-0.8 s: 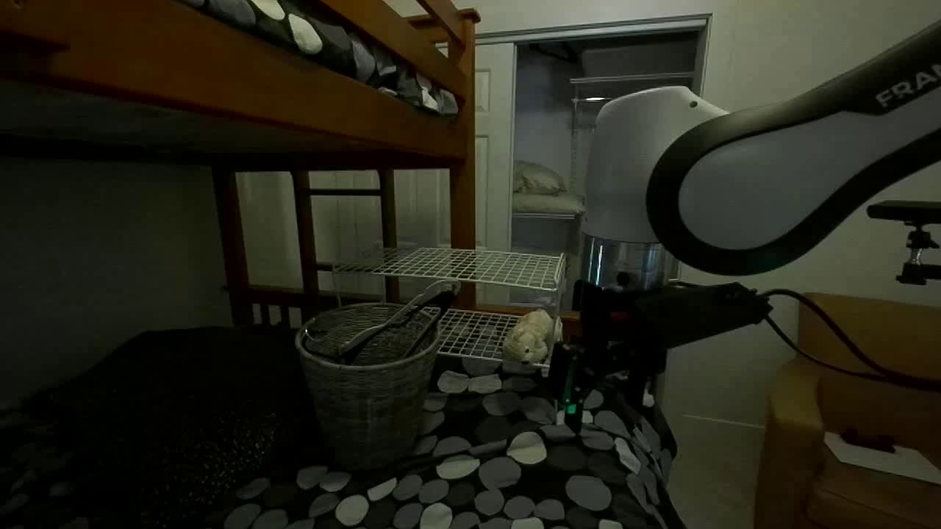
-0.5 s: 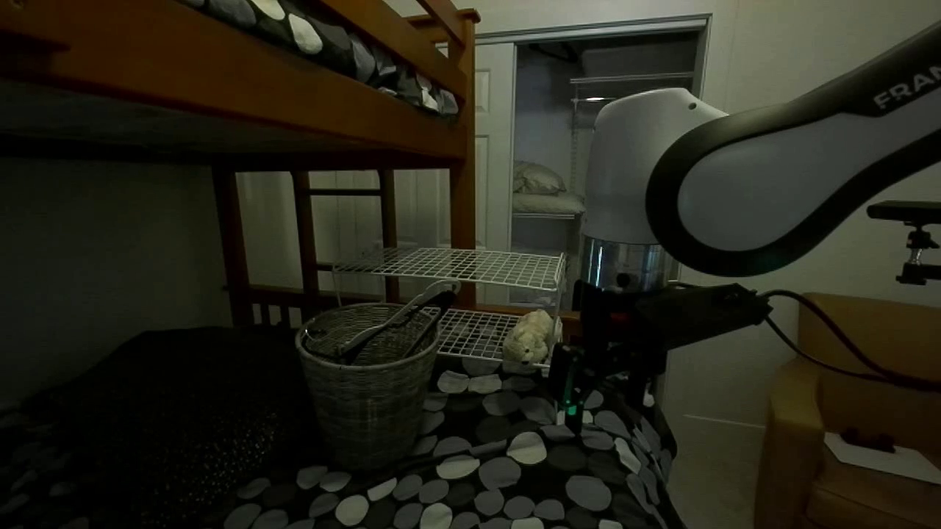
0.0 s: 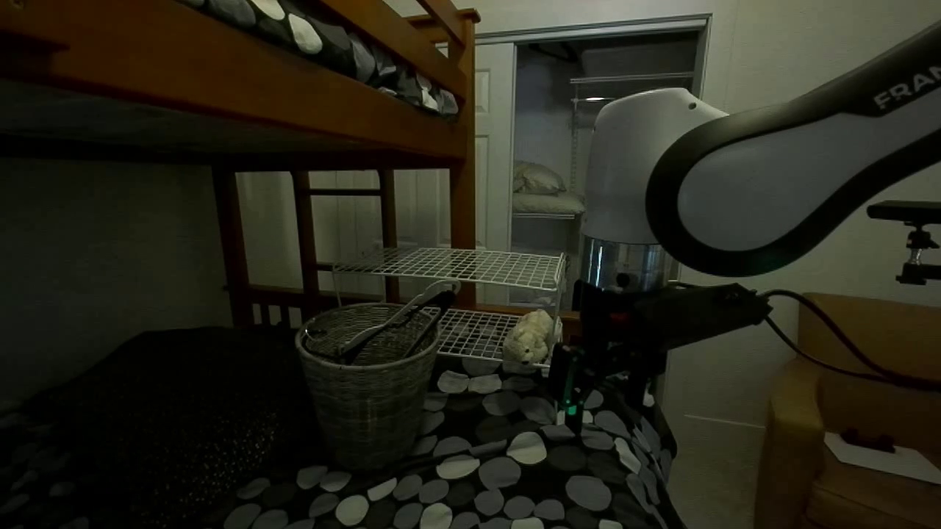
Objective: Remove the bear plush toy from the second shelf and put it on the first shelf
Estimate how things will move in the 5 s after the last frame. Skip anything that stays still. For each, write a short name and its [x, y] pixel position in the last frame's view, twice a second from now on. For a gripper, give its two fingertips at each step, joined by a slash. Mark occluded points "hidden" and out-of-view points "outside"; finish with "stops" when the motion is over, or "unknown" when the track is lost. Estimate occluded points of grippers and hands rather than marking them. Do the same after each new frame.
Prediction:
gripper: [630, 405]/[575, 427] [605, 388]/[544, 387] [592, 347]/[542, 331] [588, 347]/[539, 330] [577, 319]/[532, 307] [560, 336]/[518, 329] [545, 349]/[503, 341] [542, 335]/[502, 328] [542, 339]/[503, 331] [535, 344]/[498, 337] [528, 349]/[505, 343]

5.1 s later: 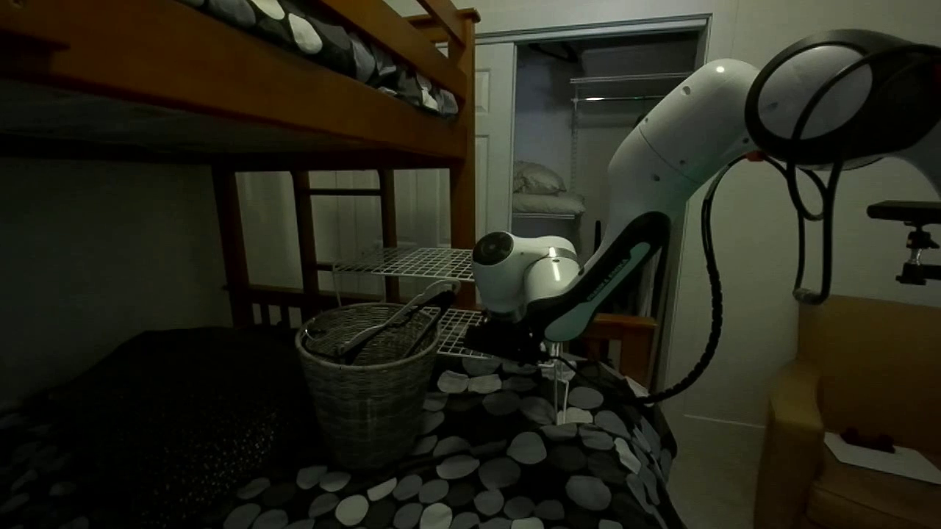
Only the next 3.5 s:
cream bear plush toy: hidden hidden [497, 345] [509, 303] [533, 224] [545, 207] [521, 223] [515, 242]
gripper: [526, 349]/[508, 345] [519, 348]/[512, 346] [496, 345]/[487, 344] [512, 294]/[503, 291] [540, 214]/[531, 210] [548, 209]/[541, 207] [517, 221]/[510, 219] [519, 242]/[512, 241]

